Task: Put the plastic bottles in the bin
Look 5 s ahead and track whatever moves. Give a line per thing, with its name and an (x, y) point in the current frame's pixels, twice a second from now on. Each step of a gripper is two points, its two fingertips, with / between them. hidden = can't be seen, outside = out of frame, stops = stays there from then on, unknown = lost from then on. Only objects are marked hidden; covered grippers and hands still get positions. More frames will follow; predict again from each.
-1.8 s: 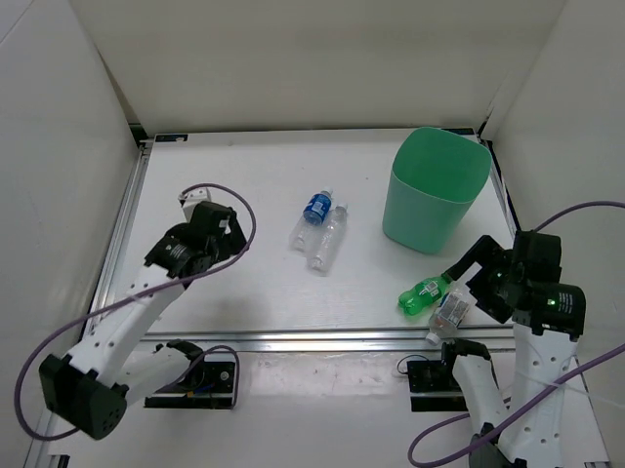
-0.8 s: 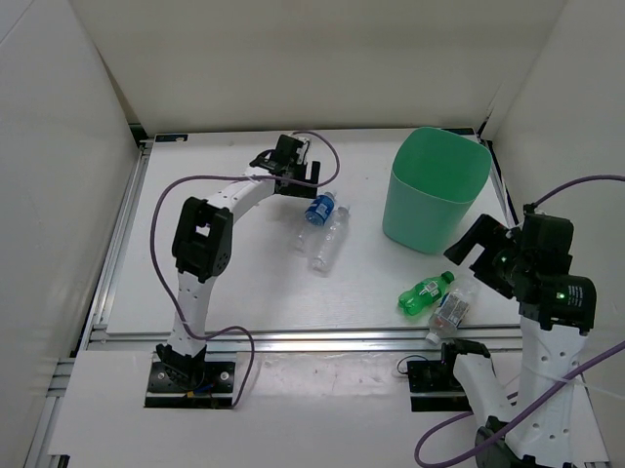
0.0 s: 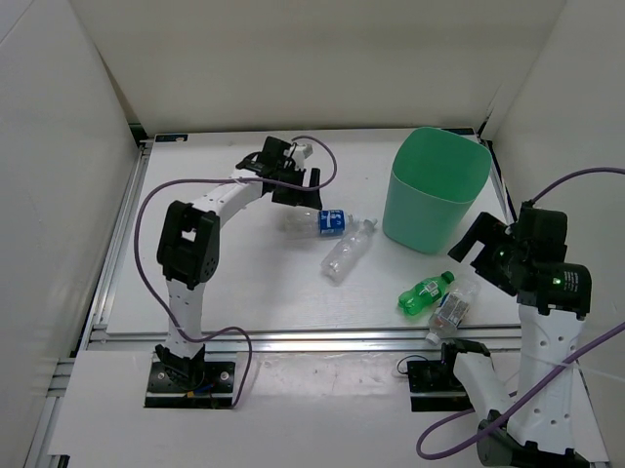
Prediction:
clear bottle with blue label: (318, 222) (319, 218) (319, 213) (320, 211) (320, 213) (320, 213) (320, 210) (314, 175) (340, 115) (390, 86) (416, 90)
clear unlabeled bottle: (348, 252) (343, 247) (339, 243) stops
robot's left gripper: (297, 204)/(321, 207) (294, 184)/(317, 196) (301, 180)/(318, 197) (306, 184)/(321, 202) (311, 186)/(325, 204) (313, 196)/(326, 212) (316, 204)/(328, 217) (311, 194)/(324, 201) (314, 88)/(334, 90) (399, 91)/(413, 93) (415, 94)/(426, 94)
robot's right gripper: (452, 251)/(487, 274) (445, 253)/(479, 274) (437, 249)/(474, 264) (435, 249)/(473, 264) (435, 249)/(473, 264) (436, 252)/(473, 267) (438, 253)/(476, 268) (438, 256)/(476, 271) (438, 259)/(476, 273) stops

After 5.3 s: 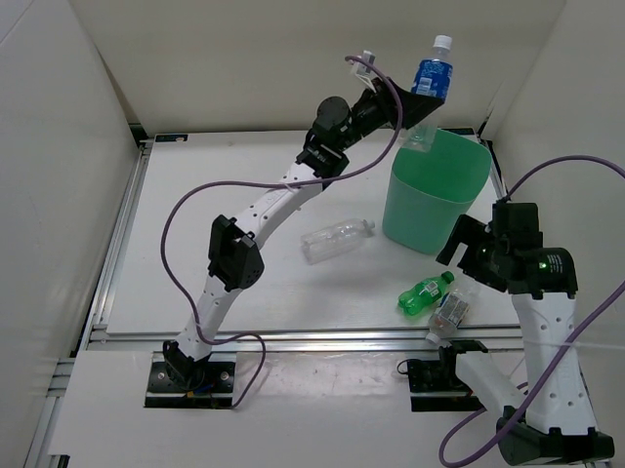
clear bottle with blue label: (428, 95) (448, 141) (447, 192) hidden hidden hidden hidden hidden hidden hidden hidden
clear unlabeled bottle: (336, 240) (336, 240) (336, 240) (336, 240) (335, 240) (338, 201) (347, 118) (398, 107) (431, 129) (456, 174) (463, 180)
robot's left gripper: (430, 98)/(441, 100) (446, 134)/(463, 141) (389, 137)/(415, 151) (309, 199)/(331, 215) (328, 220)/(347, 236) (335, 230)/(347, 239) (344, 149)/(360, 154) (390, 70)/(404, 72) (430, 119)/(441, 119) (421, 138)/(444, 145) (317, 114)/(349, 130)
robot's right gripper: (440, 258)/(477, 276) (455, 241)/(492, 263) (451, 242)/(488, 261) (434, 245)/(469, 262) (433, 247)/(470, 262) (430, 248)/(466, 262) (428, 249)/(464, 263) (434, 251)/(471, 266) (442, 256)/(478, 274) (446, 253)/(481, 275) (439, 283)/(467, 315)

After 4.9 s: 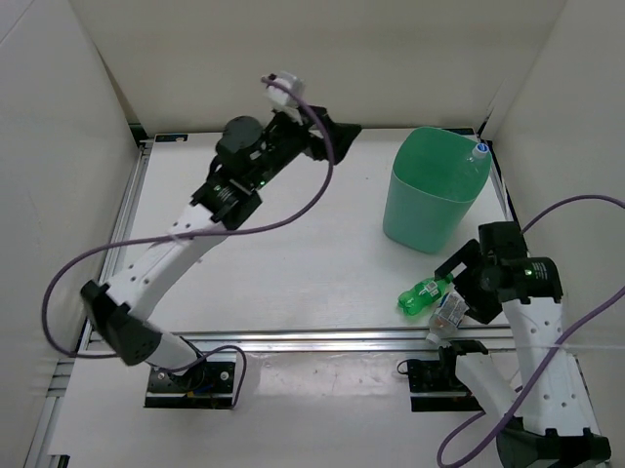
green bottle: (424, 293) (424, 293) (423, 293) (415, 285) (410, 279) (407, 274) stops
clear bottle with white printed label: (452, 311) (452, 311) (453, 312) (458, 306) (465, 304) (483, 268) (511, 189) (430, 165) (429, 176) stops
robot's left gripper: (328, 110)/(360, 126) (290, 158)/(322, 172) (284, 162)/(317, 175) (277, 166)/(310, 179) (270, 172)/(304, 183) (266, 170)/(300, 181) (266, 173)/(300, 184) (270, 180)/(303, 192) (273, 185)/(306, 197) (272, 186)/(305, 197) (266, 199)/(299, 209)
robot's right gripper: (439, 279)/(467, 310) (455, 309)/(475, 342) (452, 304)/(472, 335) (447, 294)/(467, 324) (453, 307)/(465, 329) (470, 263)/(480, 288) (501, 178)/(513, 206) (422, 129)/(455, 148) (448, 155)/(485, 179) (428, 252)/(445, 286) (420, 268)/(429, 302)

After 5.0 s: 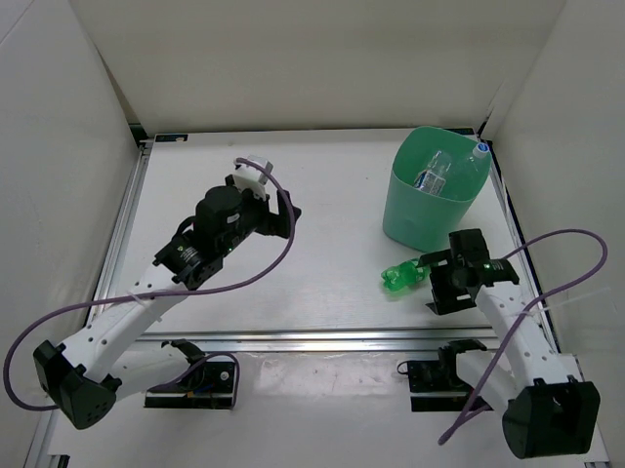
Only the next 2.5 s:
green bottle: (407, 273) (407, 274) (412, 281) (451, 245) (468, 164) (443, 173)
robot's left gripper: (266, 199)/(299, 209) (262, 200)/(295, 210) (255, 202)/(289, 211) (255, 203)/(289, 211) (253, 201)/(287, 210) (242, 201)/(278, 207)
robot's right gripper: (420, 268)/(429, 302) (403, 256)/(415, 288) (408, 271)/(415, 292) (445, 239)/(452, 263) (475, 124)/(491, 145) (449, 129)/(484, 152)

